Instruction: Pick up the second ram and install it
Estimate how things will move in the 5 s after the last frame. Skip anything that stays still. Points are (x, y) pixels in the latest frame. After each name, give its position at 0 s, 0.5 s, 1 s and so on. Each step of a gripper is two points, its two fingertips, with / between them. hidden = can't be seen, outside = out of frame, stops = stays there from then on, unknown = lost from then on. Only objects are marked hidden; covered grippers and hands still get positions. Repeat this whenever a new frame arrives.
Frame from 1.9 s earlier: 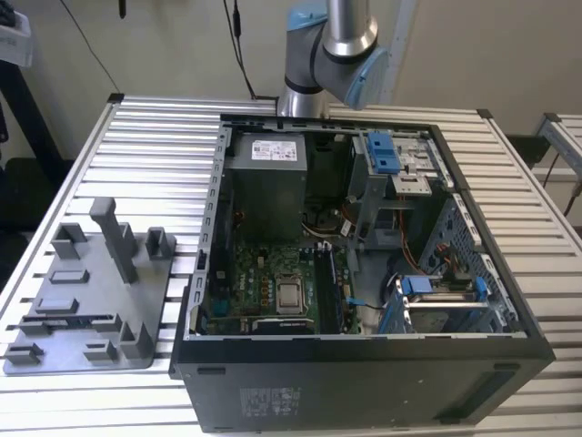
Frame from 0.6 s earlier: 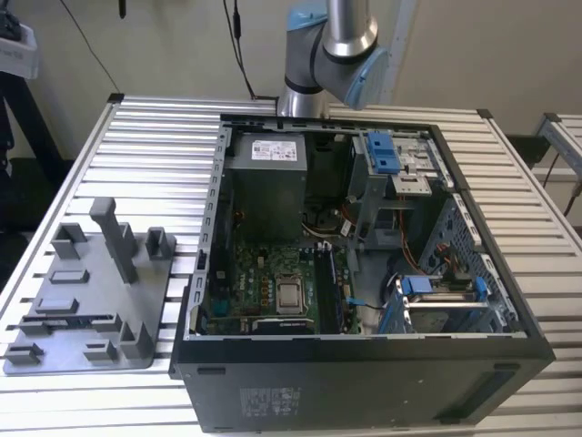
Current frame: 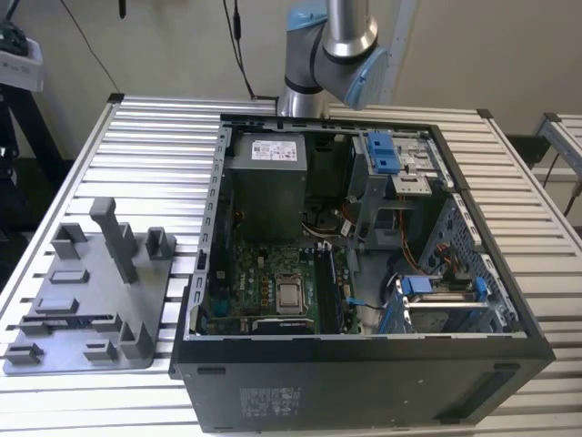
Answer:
black two-finger gripper: (22, 211)/(1, 239) (24, 214)/(4, 241) (25, 216)/(5, 243) (26, 218)/(6, 244) (29, 221)/(10, 248) (32, 225)/(14, 252) (35, 229)/(17, 256) (39, 233)/(23, 261) (43, 237)/(29, 266) (47, 241)/(34, 269) (50, 245)/(37, 274)

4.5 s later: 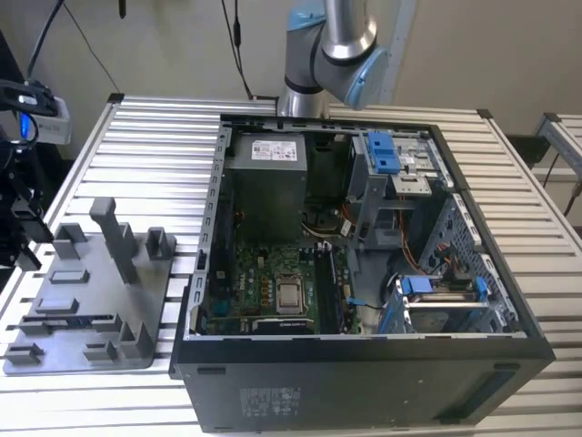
black two-finger gripper: (47, 241)/(34, 269) (50, 245)/(37, 274) (53, 250)/(41, 278) (56, 255)/(44, 283) (59, 260)/(47, 289) (61, 265)/(49, 293) (62, 269)/(51, 297) (64, 274)/(53, 301) (65, 279)/(55, 306) (66, 285)/(57, 311) (67, 290)/(58, 317)

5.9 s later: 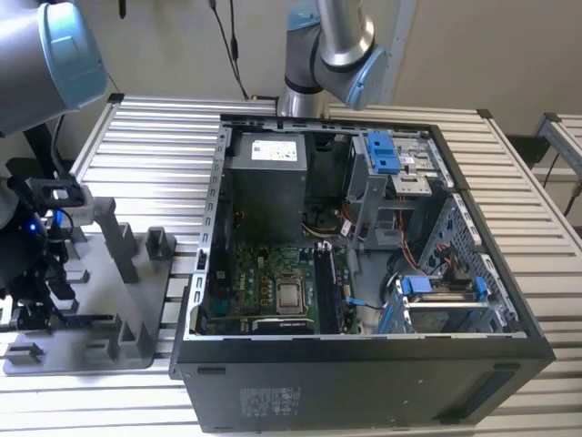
black two-finger gripper: (69, 298)/(61, 323) (71, 301)/(62, 326) (72, 303)/(63, 328) (72, 304)/(63, 329) (72, 306)/(64, 329) (72, 308)/(65, 326) (71, 310)/(66, 323) stops

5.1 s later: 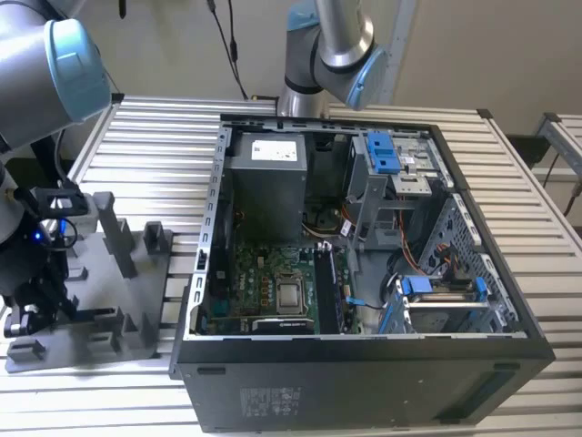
RAM stick: (69, 317) (66, 314) (64, 311) (62, 307) (60, 304) (57, 300) (55, 297) (52, 295) (48, 290) (44, 283) (40, 277)
black two-finger gripper: (69, 312)/(67, 319) (67, 310)/(65, 316) (65, 306)/(62, 312) (63, 301)/(60, 308) (60, 298)/(57, 305) (58, 295)/(55, 302) (56, 292)/(52, 299) (54, 289)/(50, 296) (50, 284)/(46, 290) (46, 278)/(42, 284) (42, 272)/(38, 279)

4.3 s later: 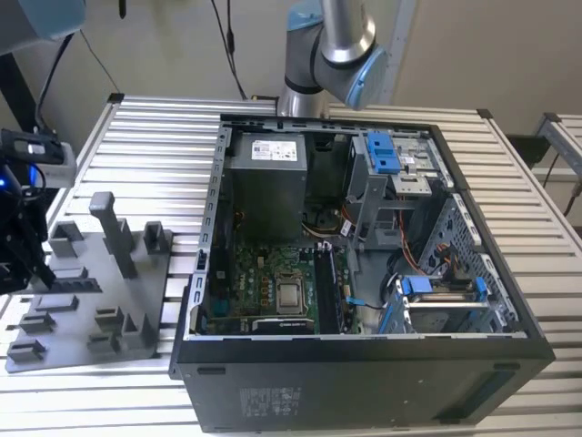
RAM stick: (45, 286) (41, 280) (38, 274) (34, 269) (31, 264) (26, 256) (18, 244) (11, 232) (5, 221) (0, 210) (0, 204)
black two-finger gripper: (47, 280)/(44, 287) (43, 275)/(40, 281) (39, 269)/(35, 275) (35, 264)/(32, 270) (32, 259)/(28, 266) (26, 251)/(22, 257) (17, 239)/(14, 246) (9, 227)/(6, 233) outside outside outside

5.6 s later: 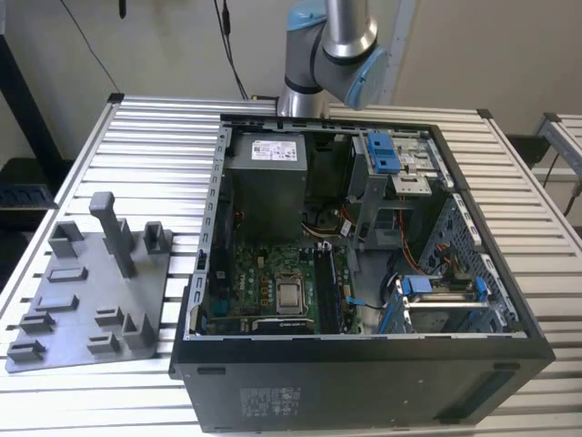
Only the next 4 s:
RAM stick: (0, 197) (0, 197) (0, 197) (4, 197) (16, 197) (31, 197) (47, 198) (62, 198) (77, 198)
black two-finger gripper: outside outside outside (6, 191)/(2, 197) (14, 191)/(9, 197) (29, 191)/(24, 197) (44, 191)/(40, 198) (60, 192)/(56, 198) (75, 192)/(72, 198)

